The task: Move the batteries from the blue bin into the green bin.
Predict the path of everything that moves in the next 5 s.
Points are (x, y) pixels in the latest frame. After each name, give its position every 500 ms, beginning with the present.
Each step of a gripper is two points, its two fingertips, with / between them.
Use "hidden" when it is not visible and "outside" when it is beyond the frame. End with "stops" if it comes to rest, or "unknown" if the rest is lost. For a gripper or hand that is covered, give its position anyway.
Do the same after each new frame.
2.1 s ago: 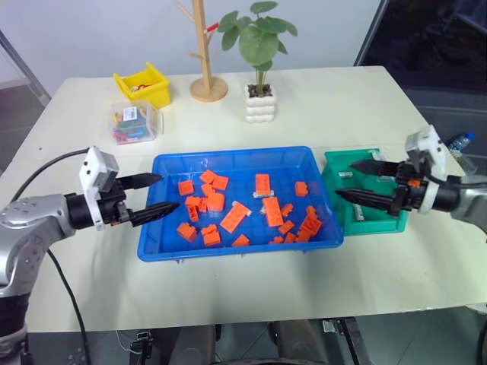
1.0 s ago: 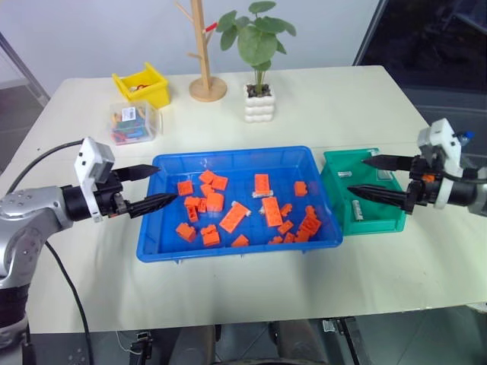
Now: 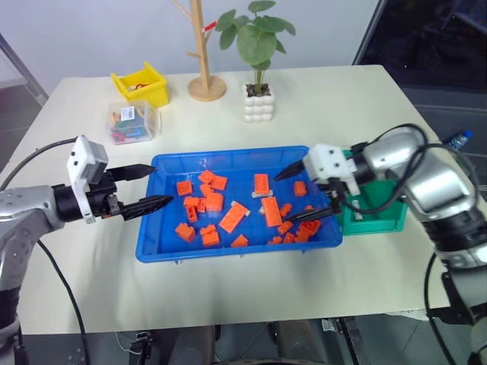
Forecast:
silver battery: (241, 208) (241, 208) (241, 208) hidden (235, 208) (235, 208) (235, 208) (235, 208) (233, 209) (230, 196) (254, 146)
silver battery: (268, 208) (268, 208) hidden hidden (262, 208) (262, 208) (262, 208) hidden hidden hidden (257, 204)
long orange brick: (234, 217) (234, 217) (231, 218) (228, 217) (222, 196) (231, 183) (240, 183) stops
long orange brick: (272, 211) (272, 211) (272, 212) (270, 212) (268, 211) stops
left gripper: (157, 169)/(174, 198) (154, 175)/(173, 202) (155, 173)/(175, 199) (154, 169)/(177, 195) (155, 167)/(177, 194) (156, 168)/(178, 194) (158, 170)/(180, 195) (161, 174)/(182, 201) (163, 178)/(182, 208) (166, 179)/(184, 210) (180, 168)/(197, 197)
right gripper: (274, 179)/(285, 220) (242, 190)/(257, 224) (225, 200)/(241, 229) (224, 209)/(232, 225) (218, 180)/(227, 204) (220, 158)/(224, 189) (228, 172)/(227, 204) (231, 193)/(231, 224) (230, 201)/(230, 221) (230, 192)/(230, 201) (256, 142)/(254, 151)

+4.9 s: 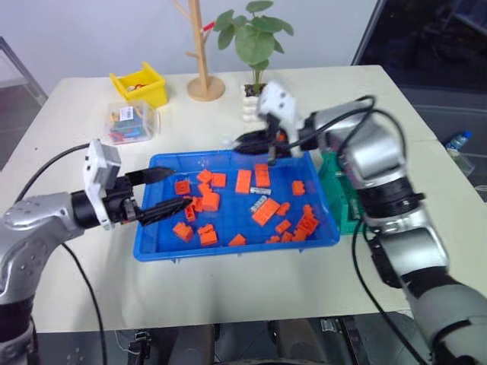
silver battery: (232, 143) (342, 156) (351, 172) (346, 186) hidden hidden hidden hidden hidden (358, 186) (358, 186)
silver battery: (257, 204) (257, 204) (257, 204) (257, 204) (257, 204) (257, 204) (259, 198) (254, 200) (250, 206) (302, 129) hidden
left gripper: (174, 171)/(193, 200) (202, 156)/(215, 184) (208, 159)/(219, 187) (211, 161)/(220, 192) (198, 173)/(210, 206) (197, 173)/(210, 205) (198, 175)/(212, 206) (199, 173)/(214, 203) (194, 179)/(208, 210) (204, 150)/(217, 177) (207, 156)/(219, 184)
right gripper: (234, 140)/(233, 149) (345, 153)/(340, 160) (361, 143)/(347, 159) (366, 122)/(341, 151) (280, 170)/(262, 193) (259, 195)/(243, 218) (263, 191)/(247, 213) (256, 195)/(243, 220) (247, 202)/(244, 208) (301, 126)/(296, 133) (317, 137)/(307, 150)

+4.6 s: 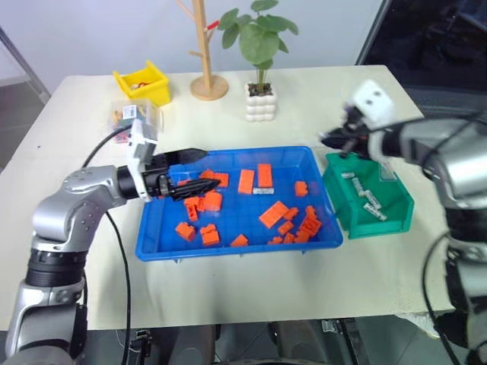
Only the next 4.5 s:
silver battery: (326, 137) hidden hidden hidden hidden hidden hidden hidden hidden (355, 187)
silver battery: (263, 190) (263, 190) (263, 190) (263, 190) (261, 191) (255, 195) (257, 199) (304, 201) (350, 202) (377, 202)
left gripper: (208, 153)/(221, 181) (206, 156)/(218, 184) (205, 160)/(216, 188) (201, 165)/(214, 193) (199, 167)/(213, 196) (198, 167)/(212, 196) (199, 165)/(213, 195) (215, 160)/(226, 190) (231, 155)/(240, 184) (240, 151)/(247, 179)
right gripper: (325, 135)/(320, 141) (315, 138)/(304, 152) (306, 141)/(288, 163) (283, 166)/(267, 189) (270, 186)/(255, 207) (265, 192)/(253, 207) (266, 196)/(260, 203) (313, 185)/(298, 197) (360, 174)/(336, 192) (387, 163)/(360, 185)

